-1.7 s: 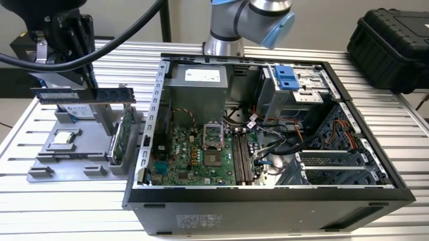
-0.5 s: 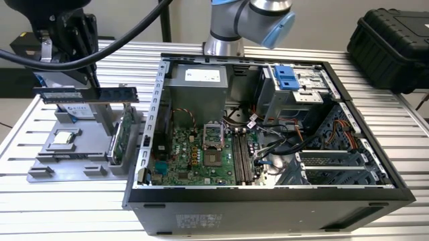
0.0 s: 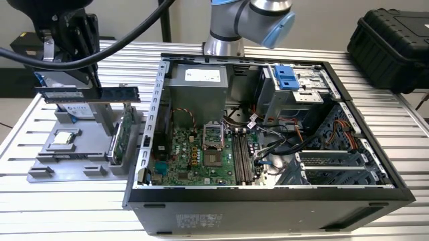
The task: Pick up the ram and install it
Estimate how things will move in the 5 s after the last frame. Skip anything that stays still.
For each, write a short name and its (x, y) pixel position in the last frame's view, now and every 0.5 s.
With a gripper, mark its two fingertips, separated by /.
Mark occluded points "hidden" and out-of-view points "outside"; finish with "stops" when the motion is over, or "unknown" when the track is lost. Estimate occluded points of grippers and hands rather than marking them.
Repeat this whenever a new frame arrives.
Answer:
RAM stick: (88, 95) (90, 95) (93, 94) (95, 94) (98, 94) (100, 94) (102, 94) (105, 94) (108, 93) (111, 93) (113, 93)
gripper: (94, 96)/(94, 96) (95, 96)/(95, 96) (97, 96)/(97, 96) (100, 95)/(100, 95) (102, 95)/(102, 95) (104, 95)/(104, 95) (106, 95)/(106, 95) (110, 95)/(110, 95) (113, 95)/(113, 95) (116, 94)/(116, 94) (118, 94)/(118, 94)

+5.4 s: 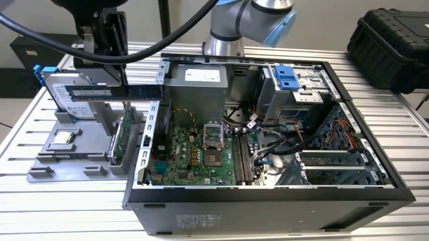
RAM stick: (115, 93) (117, 92) (121, 92) (124, 92) (127, 92) (130, 92) (132, 92) (135, 92) (136, 91) (139, 91) (142, 91)
gripper: (120, 94)/(120, 94) (123, 94)/(123, 94) (125, 94)/(125, 94) (128, 94)/(128, 94) (131, 93)/(131, 93) (134, 93)/(134, 93) (137, 93)/(137, 93) (139, 93)/(139, 93) stops

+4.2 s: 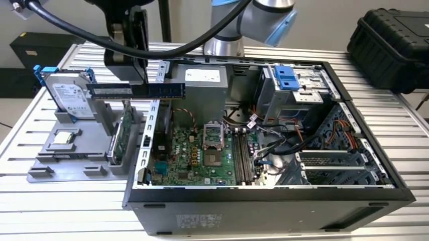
RAM stick: (137, 91) (140, 91) (144, 91) (148, 91) (154, 90) (158, 90) (161, 90) (163, 90) (166, 90) (169, 90) (172, 89)
gripper: (141, 93)/(141, 93) (141, 92)/(141, 92) (144, 92)/(144, 92) (151, 92)/(151, 92) (157, 92)/(157, 92) (161, 92)/(161, 92) (164, 92)/(164, 92) (167, 92)/(167, 92) (170, 91)/(170, 91) (173, 91)/(173, 91) (175, 91)/(175, 91)

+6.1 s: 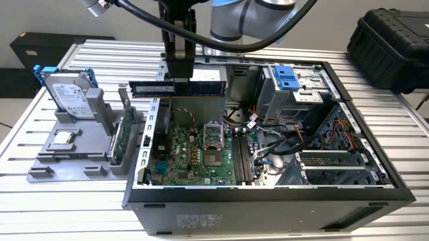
RAM stick: (178, 89) (181, 89) (185, 89) (189, 89) (194, 89) (198, 89) (204, 89) (209, 90) (212, 90) (216, 91) (219, 91)
gripper: (181, 91)/(181, 91) (184, 91)/(184, 91) (189, 91)/(189, 91) (196, 91)/(196, 91) (199, 91)/(199, 91) (201, 91)/(201, 91) (207, 92)/(207, 92) (212, 92)/(212, 92) (216, 93)/(216, 93) (219, 93)/(219, 93) (222, 93)/(222, 93)

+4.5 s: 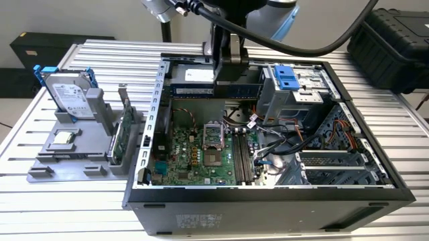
RAM stick: (216, 91) (219, 91) (223, 92) (226, 92) (229, 93) (233, 93) (236, 94) (240, 94) (243, 95) (246, 95) (249, 96)
gripper: (219, 93)/(219, 93) (222, 93)/(222, 93) (225, 94)/(225, 94) (228, 94)/(228, 94) (232, 95)/(232, 95) (235, 95)/(235, 95) (239, 96)/(239, 96) (242, 96)/(242, 96) (245, 96)/(245, 96) (249, 97)/(249, 97) (252, 97)/(252, 97)

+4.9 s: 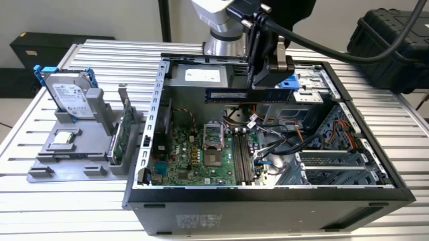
RAM stick: (249, 96) (250, 96) (252, 96) (253, 96) (255, 96) (255, 94) (255, 92) (254, 90) (254, 89) stops
gripper: (251, 97)/(251, 97) (254, 97)/(254, 97) (256, 98)/(256, 98) (257, 98)/(257, 98) (258, 97)/(258, 97) (257, 96)/(257, 96) (257, 94)/(257, 94) (256, 92)/(256, 92) (256, 91)/(256, 91) stops

